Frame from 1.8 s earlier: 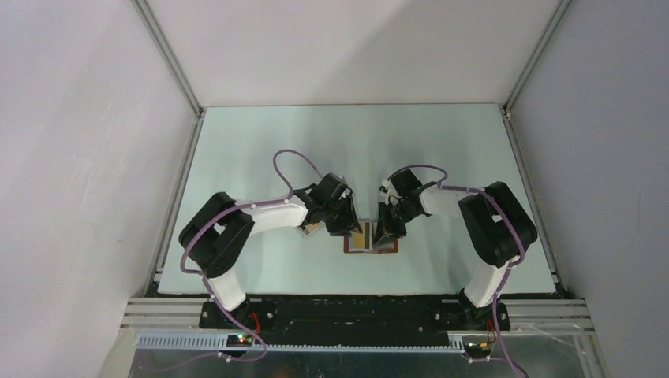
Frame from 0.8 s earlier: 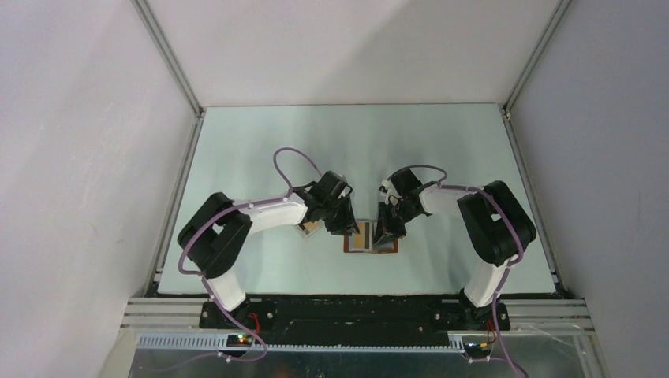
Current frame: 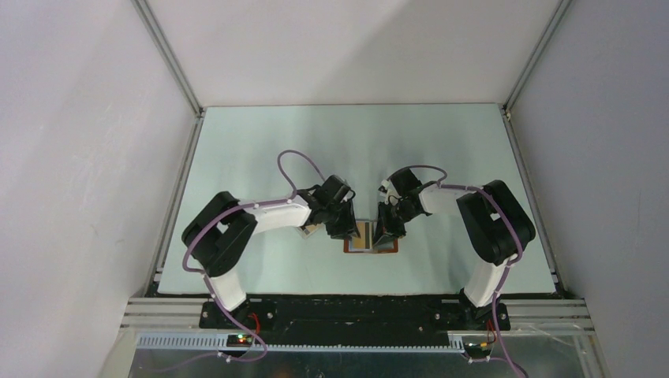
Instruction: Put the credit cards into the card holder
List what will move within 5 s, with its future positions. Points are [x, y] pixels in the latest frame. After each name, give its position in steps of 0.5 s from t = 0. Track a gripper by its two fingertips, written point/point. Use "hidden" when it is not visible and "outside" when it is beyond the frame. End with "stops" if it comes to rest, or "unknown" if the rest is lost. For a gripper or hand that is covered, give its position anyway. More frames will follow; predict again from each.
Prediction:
brown leather card holder: [370, 237] [370, 237] [370, 237] [368, 232] [364, 229] [364, 229] [359, 232] [351, 235] stops
robot's left gripper: [352, 238]/[359, 236] [355, 237]/[361, 236] [361, 233]/[365, 232] [363, 229]/[363, 229] [366, 220]/[366, 220] [363, 224]/[363, 224] [364, 227]/[364, 227] [352, 232]/[352, 232] [357, 236]/[357, 236] [366, 240]/[374, 242] [380, 241]/[388, 243]
robot's right gripper: [372, 245]/[372, 245] [372, 245]/[372, 245] [372, 245]/[372, 245] [375, 241]/[375, 241] [379, 236]/[379, 236] [385, 225]/[385, 225] [392, 226]/[392, 226] [393, 226]/[393, 226] [397, 231]/[397, 231] stops

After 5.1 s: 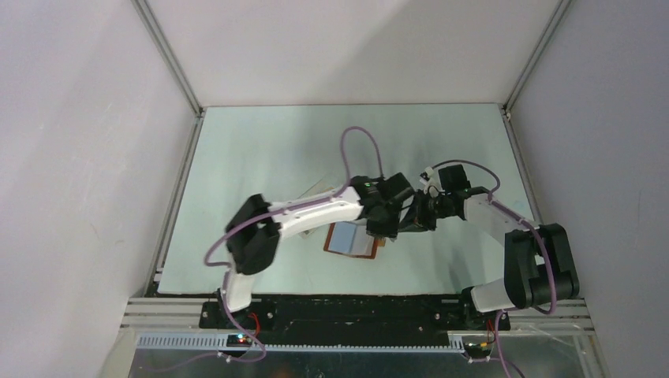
gold credit card with black stripe: hidden hidden hidden hidden hidden hidden [325, 199] [325, 199] [336, 205] stops
robot's left gripper: [383, 237]/[392, 238] [347, 236]/[356, 235] [338, 241]/[339, 241] [336, 244]/[336, 244] [334, 245]/[334, 245] [327, 212]/[336, 210] [285, 230]/[293, 224] [288, 223]/[294, 220] [295, 212]/[296, 212] [298, 196]/[308, 194] [326, 208]/[337, 204]
robot's right gripper: [397, 229]/[397, 229] [379, 221]/[379, 221] [360, 237]/[360, 237] [374, 245]/[374, 245] [376, 246]/[376, 246] [369, 238]/[369, 238] [362, 230]/[362, 230] [361, 219]/[362, 219] [370, 206]/[371, 207] [365, 201]/[373, 203] [363, 207]/[371, 210]

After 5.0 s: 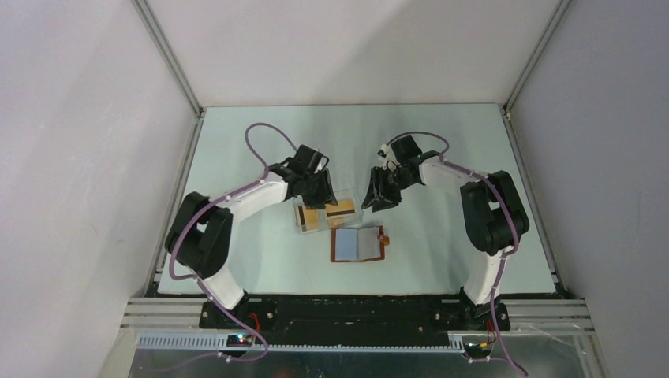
gold credit card with black stripe: [340, 208] [340, 208] [341, 208] [343, 207] [345, 207] [345, 206] [345, 205] [347, 202] [351, 198] stops
robot's left gripper: [326, 206]/[336, 203] [325, 211]/[335, 208] [327, 212]/[337, 209] [331, 210]/[340, 208] [336, 201]/[345, 198] [329, 210]/[338, 206] [332, 208]/[341, 204] [336, 202]/[345, 198] [346, 195]/[353, 192] [356, 199]/[360, 197] [355, 199]/[362, 196]

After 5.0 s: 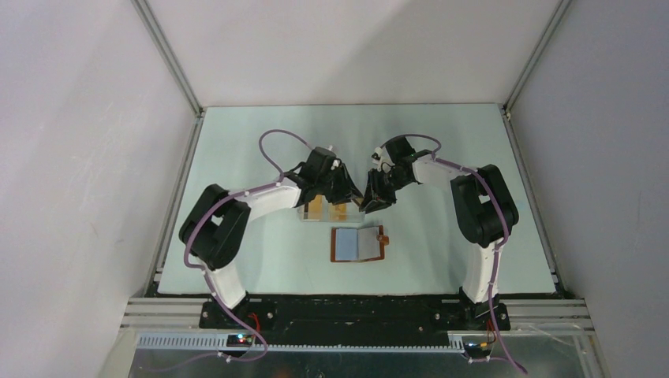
robot's left gripper: [355, 199]/[362, 196] [360, 191]/[366, 188] [360, 194]/[366, 191] [363, 194]/[368, 189] [367, 191]/[368, 189] [362, 196]/[363, 195] [350, 197]/[355, 195] [345, 201]/[351, 199] [348, 200]/[356, 197] [339, 192]/[348, 189] [324, 194]/[332, 190]
robot's right gripper: [361, 210]/[365, 212] [362, 208]/[367, 210] [368, 193]/[380, 198] [369, 189]/[377, 194] [375, 186]/[383, 192] [371, 192]/[377, 196] [370, 195]/[372, 196] [368, 198]/[369, 199] [366, 196]/[367, 197] [358, 190]/[360, 191] [353, 189]/[356, 190]

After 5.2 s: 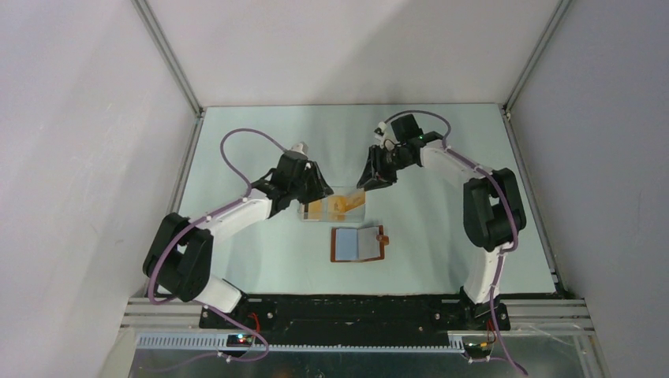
robot's left gripper: [323, 194]/[331, 191] [328, 198]/[337, 195] [329, 200]/[338, 197] [330, 202]/[339, 199] [326, 203]/[335, 200] [316, 198]/[325, 195] [327, 202]/[335, 199] [331, 207]/[340, 204] [336, 206]/[344, 203] [341, 205]/[349, 202] [343, 200]/[350, 197]
robot's right gripper: [358, 187]/[364, 189] [366, 193]/[371, 194] [364, 196]/[364, 196] [366, 191]/[366, 191] [357, 189]/[357, 189] [345, 193]/[366, 193] [358, 190]/[376, 192] [358, 196]/[371, 199] stops

